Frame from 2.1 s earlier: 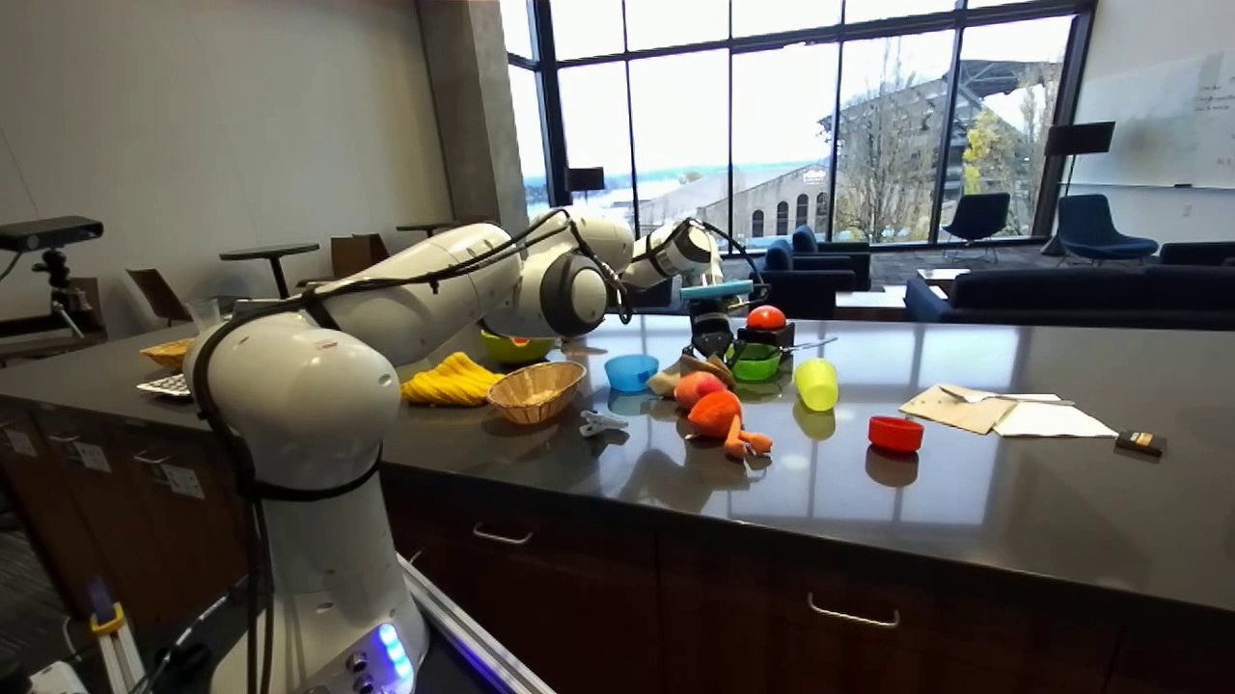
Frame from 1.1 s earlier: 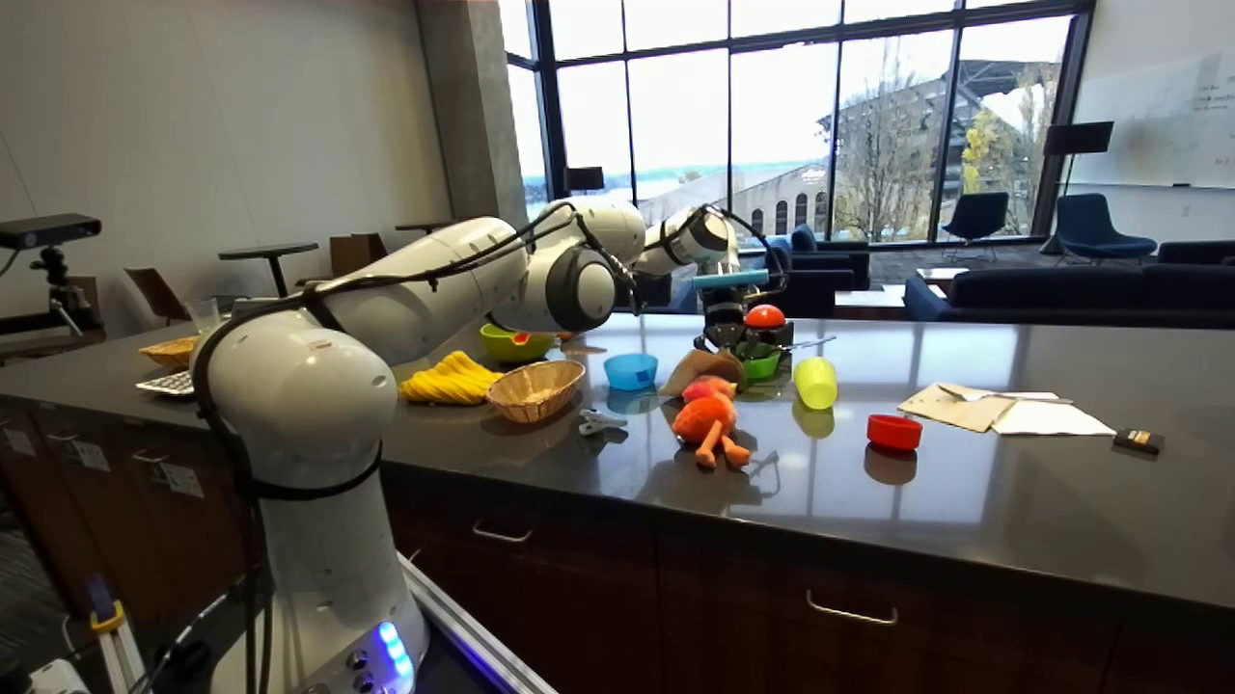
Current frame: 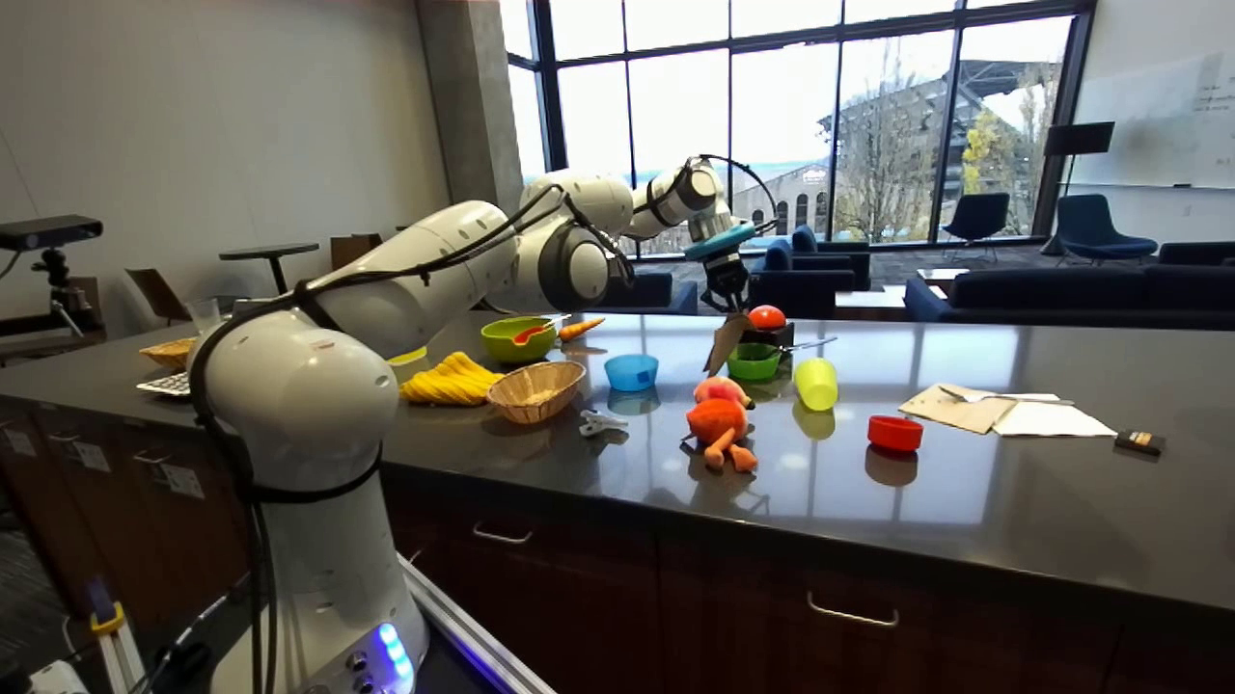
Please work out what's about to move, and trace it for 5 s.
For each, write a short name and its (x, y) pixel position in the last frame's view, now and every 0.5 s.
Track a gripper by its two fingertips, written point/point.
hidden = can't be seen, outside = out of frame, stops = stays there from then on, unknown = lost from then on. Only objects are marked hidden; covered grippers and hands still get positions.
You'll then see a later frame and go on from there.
brown paper napkin: (726, 343) (749, 318) (714, 281) (672, 266) (641, 263) (638, 276) (641, 280) (641, 289) (641, 310) (641, 326) (642, 338)
gripper: (742, 327)/(742, 327) (772, 306)/(772, 306) (731, 259)/(731, 259) (686, 242)/(686, 242) (647, 233)/(647, 234) (647, 254)/(647, 254) (651, 257)/(650, 257) (650, 257)/(650, 257) (651, 257)/(649, 258) (656, 254)/(639, 266) (705, 220)/(671, 241)

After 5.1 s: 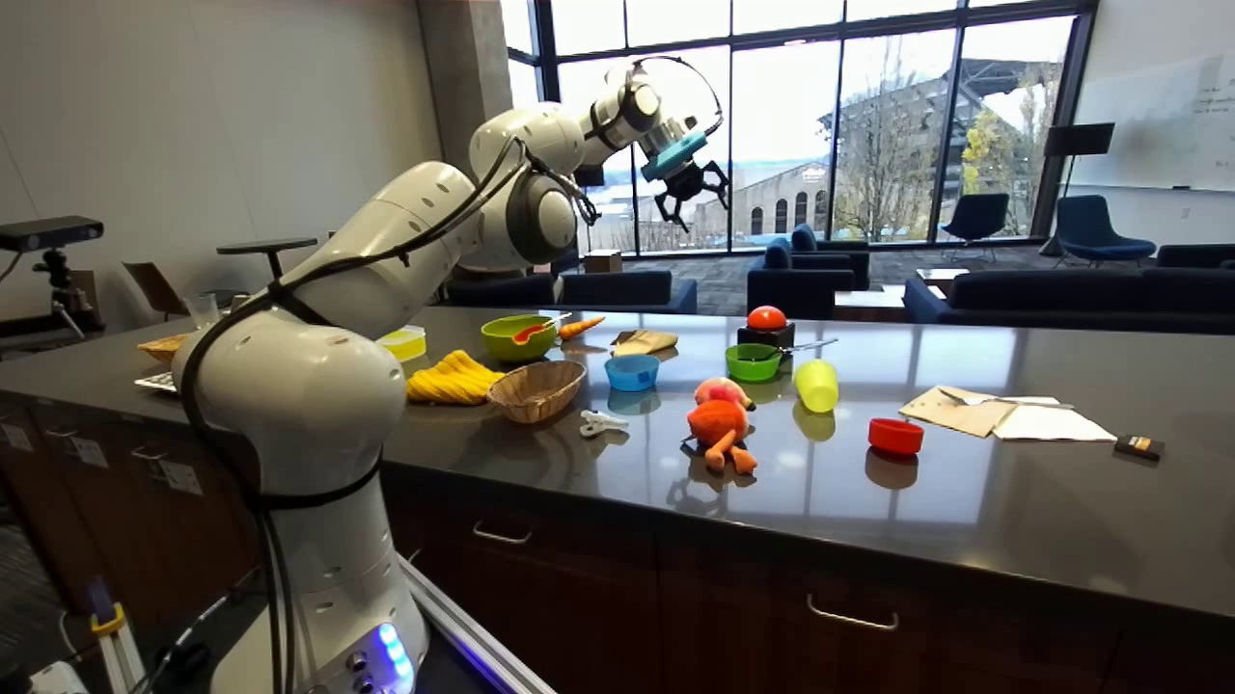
gripper: (724, 207)/(689, 229) (739, 194)/(698, 211) (746, 107)/(706, 134) (774, 27)/(730, 63) (745, 144)/(700, 158) (775, 191)/(731, 206) (747, 191)/(707, 207) (729, 222)/(695, 225) (736, 234)/(714, 224) (754, 254)/(751, 229) (696, 221)/(708, 200)

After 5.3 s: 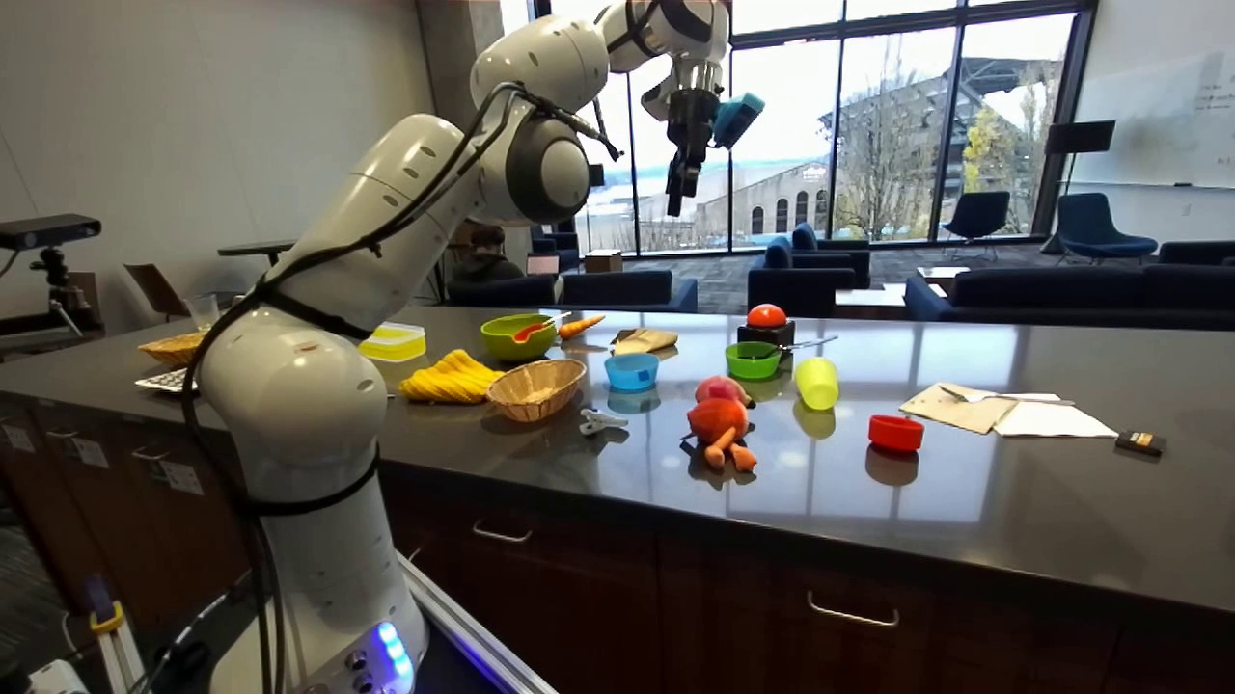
gripper: (673, 216)/(687, 198) (646, 220)/(667, 207) (565, 185)/(595, 184) (525, 155)/(561, 162) (501, 149)/(539, 164) (455, 112)/(498, 143) (456, 86)/(496, 135) (466, 77)/(494, 137) (471, 105)/(505, 155) (487, 142)/(529, 176) (515, 181)/(561, 195)

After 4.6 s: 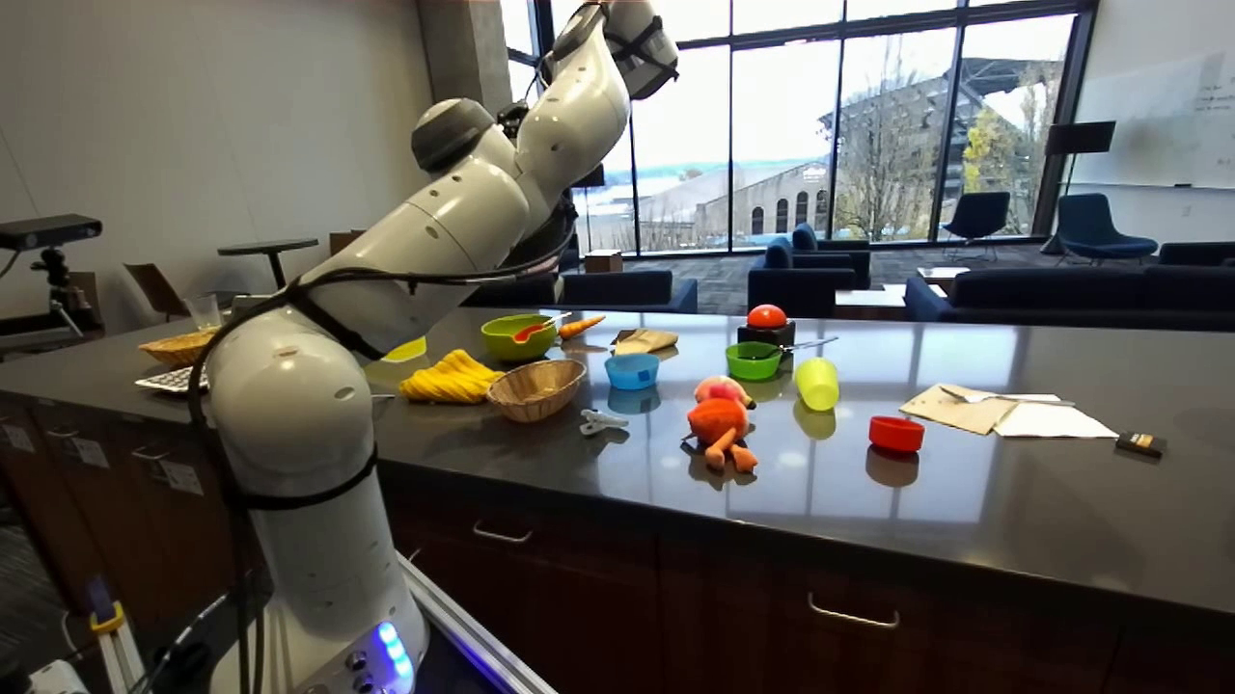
gripper: (493, 151)/(535, 181) (523, 189)/(570, 199) (569, 225)/(612, 220) (571, 230)/(607, 216) (560, 226)/(585, 226) (552, 214)/(574, 216) (609, 308)/(634, 298) (667, 352)/(689, 333) (649, 334)/(670, 333) (663, 329)/(690, 330) (602, 380)/(636, 376)

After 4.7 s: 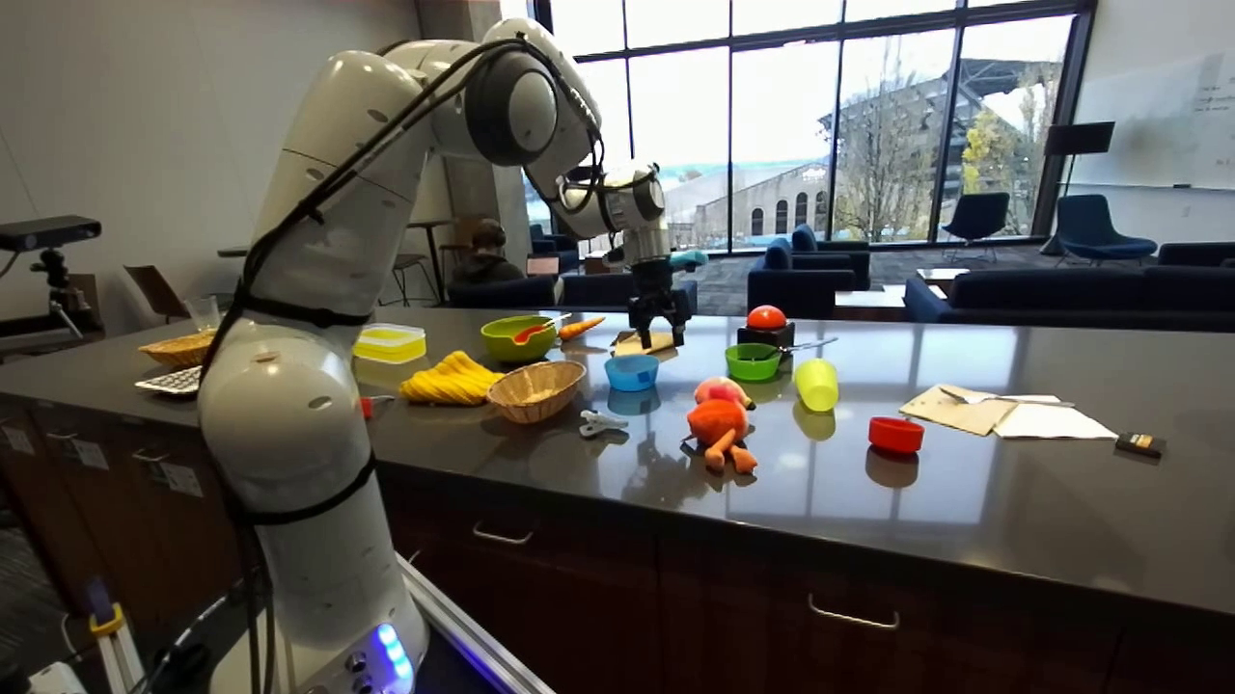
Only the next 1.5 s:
gripper: (650, 347)/(680, 344) (592, 380)/(628, 377) (609, 338)/(642, 348) (595, 324)/(625, 339)

